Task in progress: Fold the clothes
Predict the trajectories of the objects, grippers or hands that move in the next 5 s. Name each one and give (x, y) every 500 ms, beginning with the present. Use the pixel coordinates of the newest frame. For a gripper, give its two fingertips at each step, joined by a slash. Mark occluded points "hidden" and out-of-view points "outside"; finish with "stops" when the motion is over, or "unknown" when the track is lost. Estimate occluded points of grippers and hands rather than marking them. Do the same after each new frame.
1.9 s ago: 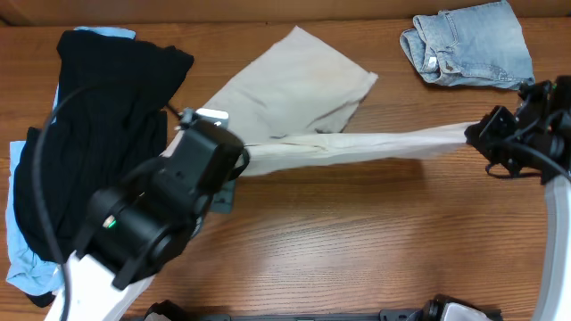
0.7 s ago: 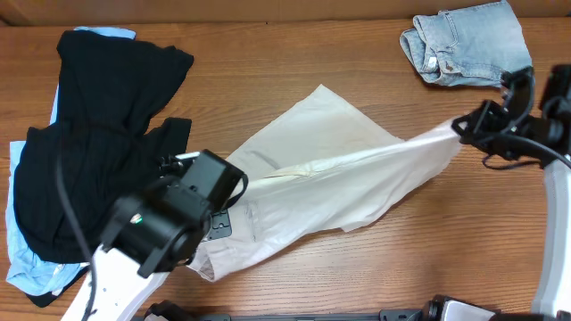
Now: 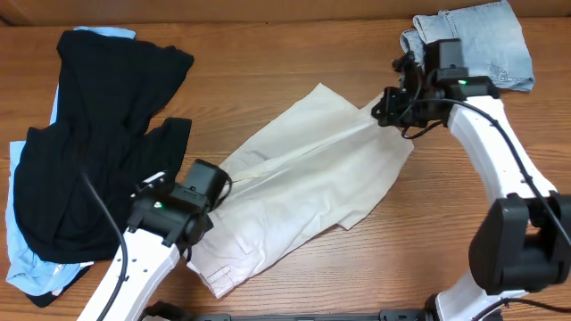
beige shorts: (296, 185) (284, 185) (284, 185) (283, 185) (284, 185) (322, 180) (343, 178) (347, 178) stops
robot's left gripper: (171, 230)/(171, 230) (136, 204)/(178, 181) (144, 197)/(187, 177) (148, 197)/(191, 178) (151, 198)/(194, 179) (157, 198)/(199, 180) (174, 198)/(215, 185) (180, 188)/(221, 178) (180, 188)/(221, 177) (180, 188)/(221, 177) (180, 183)/(221, 173)
robot's right gripper: (373, 113)/(373, 113) (368, 112)/(403, 118) (379, 138)/(409, 147) (372, 151)/(395, 158) (377, 154)/(377, 154) (422, 164)/(422, 164) (446, 175)/(451, 183) (444, 143)/(461, 160) (418, 150)/(433, 166) (423, 147)/(424, 148) (414, 88)/(419, 92)

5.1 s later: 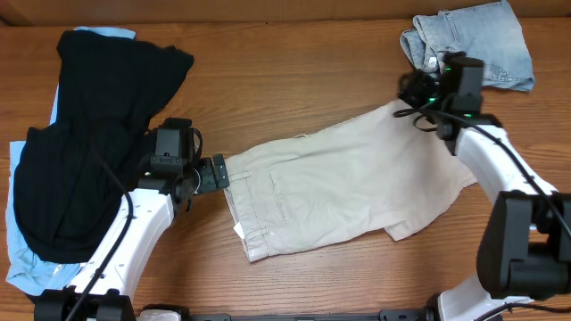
beige shorts: (352, 179) (352, 179) (352, 179) (352, 178) (353, 177) (311, 167) (268, 156) (282, 145) (296, 133) (310, 132) (322, 141)
robot's left gripper: (181, 180)/(221, 171) (202, 194)/(242, 192) (213, 213)/(253, 210) (222, 205)/(259, 200) (239, 192)/(250, 191) (204, 174)/(205, 173) (180, 123)/(182, 123) (216, 107)/(218, 107) (241, 79)/(242, 79) (286, 80)/(288, 80) (339, 112)/(340, 113)
robot's right gripper: (400, 79)/(419, 91) (394, 88)/(428, 106) (397, 93)/(433, 109) (396, 96)/(433, 113) (396, 102)/(432, 118) (406, 117)/(406, 117) (393, 136)/(393, 136) (366, 147)/(366, 147) (360, 161)/(360, 161) (359, 165)/(359, 165) (386, 145)/(386, 145)

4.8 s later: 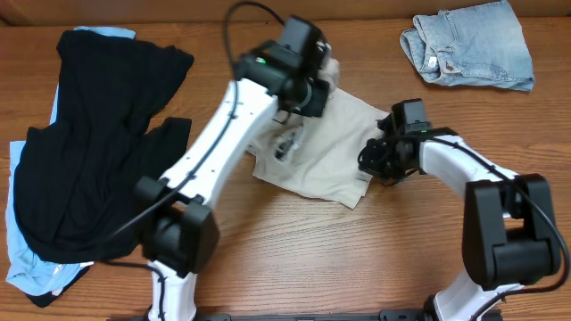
beige shorts: (319, 139) (328, 144) (337, 150) (332, 140) (322, 134) (312, 127) (369, 77) (435, 38) (462, 15) (464, 22) (470, 41)
robot's left gripper: (318, 104)/(319, 104) (351, 118)/(371, 126) (330, 117)/(370, 131) (251, 108)/(291, 112) (245, 109)/(286, 115) (244, 110)/(285, 117) (243, 111)/(284, 118) (243, 111)/(284, 118) (243, 111)/(284, 117) (245, 107)/(286, 113) (248, 105)/(289, 112)
robot's right gripper: (362, 166)/(362, 166) (427, 127)/(427, 127) (413, 132)/(430, 144) (367, 158)/(396, 174) (359, 151)/(380, 162) (350, 131)/(352, 131) (387, 53)/(387, 54) outside outside outside (495, 64)/(500, 85)

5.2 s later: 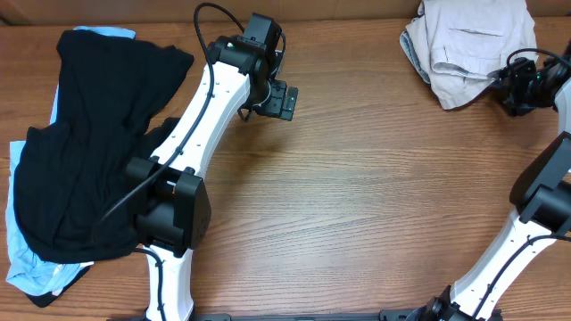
robot's left gripper: (248, 105)/(289, 112) (248, 105)/(289, 112) (248, 105)/(289, 111) (248, 105)/(289, 111) (248, 105)/(289, 111) (248, 105)/(289, 111) (248, 105)/(289, 111) (248, 105)/(289, 111) (248, 105)/(289, 111) (245, 86)/(290, 94) (158, 106)/(215, 108)
robot's right gripper: (492, 76)/(499, 98) (498, 40)/(520, 58) (378, 82)/(425, 74) (368, 87)/(418, 75) (384, 77)/(438, 67) (402, 163)/(451, 157) (395, 186)/(440, 178) stops

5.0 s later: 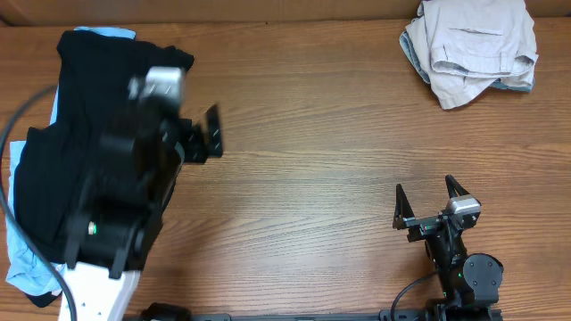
robot's left gripper: (158, 106)/(215, 108) (150, 169)/(201, 170) (154, 182)/(202, 182) (150, 190)/(197, 188) stops

